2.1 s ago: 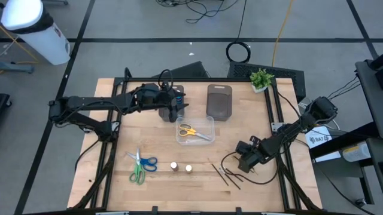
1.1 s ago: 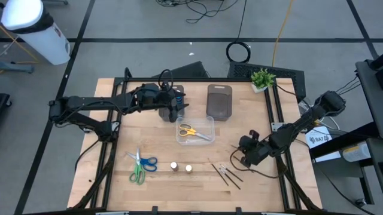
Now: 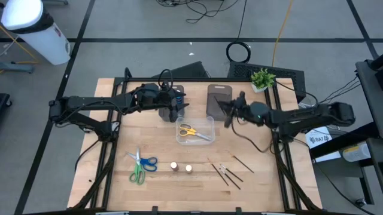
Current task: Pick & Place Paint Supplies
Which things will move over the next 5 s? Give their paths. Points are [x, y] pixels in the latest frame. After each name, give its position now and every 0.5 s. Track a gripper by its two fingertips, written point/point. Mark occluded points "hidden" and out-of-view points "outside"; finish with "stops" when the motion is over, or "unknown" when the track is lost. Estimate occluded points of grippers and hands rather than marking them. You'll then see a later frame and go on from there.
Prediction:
thin black paintbrush: [222, 108] [222, 100] [219, 102] stops
robot's right gripper: [218, 100]/[218, 100] [218, 92]/[218, 92] [217, 93]/[220, 91] [215, 97]/[217, 94] [211, 100]/[215, 93] [211, 104]/[212, 99] [211, 103]/[213, 99] [212, 104]/[213, 100] [221, 143]/[220, 139] [235, 164]/[230, 157] [234, 163]/[235, 153]

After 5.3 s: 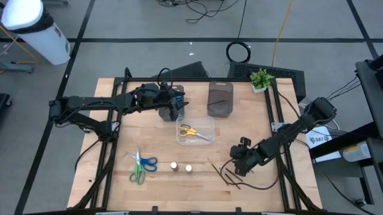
paintbrush with gold ferrule: [241, 162] [241, 162] [243, 161] [245, 160] [245, 160] [242, 156] [241, 153] [242, 153] [242, 155] [241, 156] [239, 156]
robot's right gripper: [232, 161]/[233, 154] [232, 155]/[234, 150] [231, 150]/[232, 148] [247, 160]/[247, 159] [245, 170]/[245, 170] [236, 161]/[236, 161] [240, 157]/[239, 155] [245, 149]/[243, 144] [247, 154]/[246, 150] [249, 155]/[248, 152] [247, 153]/[246, 153]

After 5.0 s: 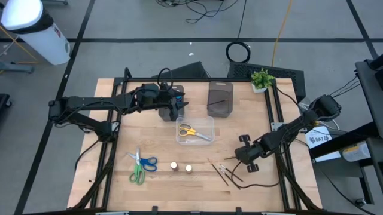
paintbrush with gold ferrule: [239, 156] [236, 152] [229, 150] [211, 162] [205, 160] [200, 158] stops
paintbrush with gold ferrule: [218, 172] [218, 172] [218, 172] [220, 171] [216, 174] [212, 177] stops
paintbrush with silver ferrule: [232, 173] [232, 173] [232, 173] [232, 173] [232, 173] [232, 173] [232, 173] [231, 171] [231, 166] [227, 148] [225, 112]
robot's right gripper: [247, 153]/[246, 153] [237, 152]/[237, 152] [229, 151]/[229, 151] [217, 136]/[217, 135] [216, 162]/[214, 154] [224, 169]/[223, 161] [220, 171]/[220, 164] [227, 163]/[227, 160] [226, 161]/[226, 161] [217, 139]/[217, 139] [217, 99]/[217, 99]

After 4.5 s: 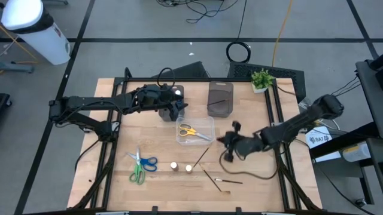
paintbrush with silver ferrule: [227, 148] [225, 112] [223, 106] [224, 102] [226, 97] [225, 101] stops
small plant in white pot: [262, 81] [262, 81] [262, 81] [262, 81] [262, 81] [262, 81] [262, 81] [262, 81] [258, 82] [254, 84] [255, 83]
robot's right gripper: [217, 139]/[217, 139] [217, 99]/[217, 99] [224, 92]/[224, 92] [226, 88]/[226, 88] [225, 84]/[225, 84] [225, 90]/[225, 90] [217, 102]/[217, 102] [215, 142]/[214, 135] [212, 179]/[211, 172] [216, 184]/[215, 177] [218, 176]/[218, 173]

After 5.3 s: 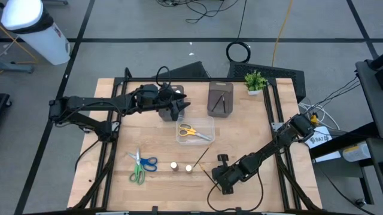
paintbrush with silver ferrule: [220, 180] [220, 170] [212, 137] [218, 110] [222, 96] [224, 100] [227, 104] stops
robot's left gripper: [187, 96]/[190, 103] [187, 96]/[190, 103] [187, 92]/[191, 100] [187, 93]/[190, 102] [186, 93]/[190, 102] [186, 92]/[190, 101] [186, 92]/[190, 100] [187, 104]/[188, 113] [179, 151]/[177, 162] [175, 166]/[173, 177] [184, 162]/[182, 173]
robot's right gripper: [220, 174]/[219, 173] [216, 167]/[216, 167] [208, 131]/[208, 131] [210, 90]/[210, 90] [219, 87]/[219, 87] [219, 89]/[219, 89] [219, 92]/[221, 90] [212, 117]/[214, 110] [223, 151]/[221, 144] [228, 154]/[226, 147] [227, 155]/[225, 147]

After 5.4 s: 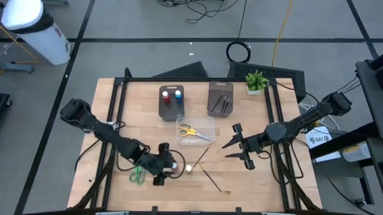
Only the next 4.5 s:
brown paint bottle with white cap: [174, 167] [174, 167] [174, 167] [171, 143] [173, 123] [175, 103] [178, 107] [180, 110] stops
robot's left gripper: [176, 162]/[175, 173] [177, 160]/[176, 170] [176, 164]/[176, 169] [171, 140]/[172, 145] [167, 101]/[170, 105] [173, 99]/[176, 102] [177, 104]/[180, 108] [179, 106]/[182, 110] [178, 105]/[183, 112] [175, 105]/[178, 113]

